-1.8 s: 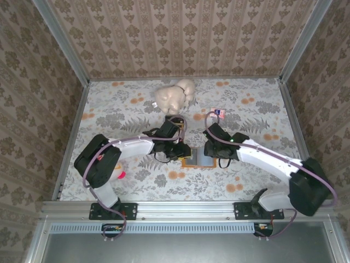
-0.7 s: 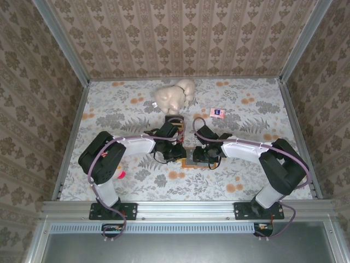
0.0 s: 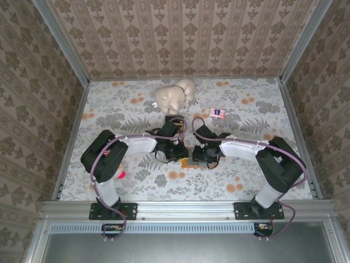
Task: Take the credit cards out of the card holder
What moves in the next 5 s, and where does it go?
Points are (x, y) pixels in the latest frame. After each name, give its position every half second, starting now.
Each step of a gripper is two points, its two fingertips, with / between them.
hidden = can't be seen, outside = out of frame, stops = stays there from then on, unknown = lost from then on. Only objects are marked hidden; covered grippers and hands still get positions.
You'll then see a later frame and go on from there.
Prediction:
black credit card: (191, 157) (191, 157) (191, 157) (191, 157) (192, 157) (192, 156) (193, 156) (191, 156) (190, 156) (195, 157) (199, 157)
robot's left gripper: (186, 159)/(188, 158) (184, 157)/(186, 156) (184, 157)/(187, 156) (187, 157)/(189, 156) (185, 157)/(188, 157) (185, 157)/(188, 156) (187, 156)/(189, 156) (186, 155)/(187, 155) (183, 155)/(185, 154) (193, 154)/(198, 152) (194, 154)/(201, 152)
robot's right gripper: (196, 159)/(201, 160) (197, 159)/(202, 160) (197, 159)/(201, 160) (196, 159)/(201, 160) (196, 159)/(201, 160) (196, 159)/(201, 160) (196, 159)/(201, 160) (196, 158)/(203, 159) (197, 153)/(205, 155) (205, 151)/(212, 153) (208, 150)/(215, 152)

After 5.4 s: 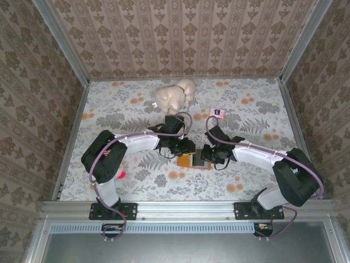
black credit card: (199, 157) (197, 157) (197, 157) (189, 155) (181, 139) (176, 128) (172, 120) (170, 115) (171, 115) (173, 117) (174, 118)
robot's left gripper: (190, 153)/(194, 152) (190, 157)/(194, 156) (192, 157)/(193, 157) (186, 155)/(186, 155) (175, 139)/(175, 139) (175, 127)/(175, 127) (167, 124)/(171, 121) (134, 133)/(147, 124) (124, 137)/(140, 128) (125, 139)/(141, 130) (127, 140)/(142, 130)
robot's right gripper: (203, 157)/(206, 158) (202, 159)/(205, 159) (201, 158)/(204, 159) (202, 158)/(205, 159) (190, 143)/(200, 146) (177, 126)/(181, 130) (177, 118)/(177, 118) (172, 108)/(172, 108) (171, 114)/(171, 114) (173, 114)/(173, 114) (174, 120)/(174, 119)

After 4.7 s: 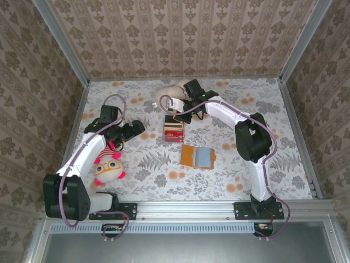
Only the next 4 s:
robot's left gripper: (126, 140)/(142, 130) (127, 140)/(142, 131) (127, 140)/(142, 130) (122, 120)/(140, 114) (102, 121)/(123, 117) (99, 131)/(119, 129) (106, 129)/(125, 128) (106, 127)/(124, 127) (106, 124)/(125, 124)
robot's right gripper: (175, 117)/(175, 117) (174, 121)/(174, 117) (174, 111)/(178, 102) (207, 110)/(224, 102) (248, 120)/(269, 125) (244, 125)/(263, 129) (237, 120)/(257, 121) stops

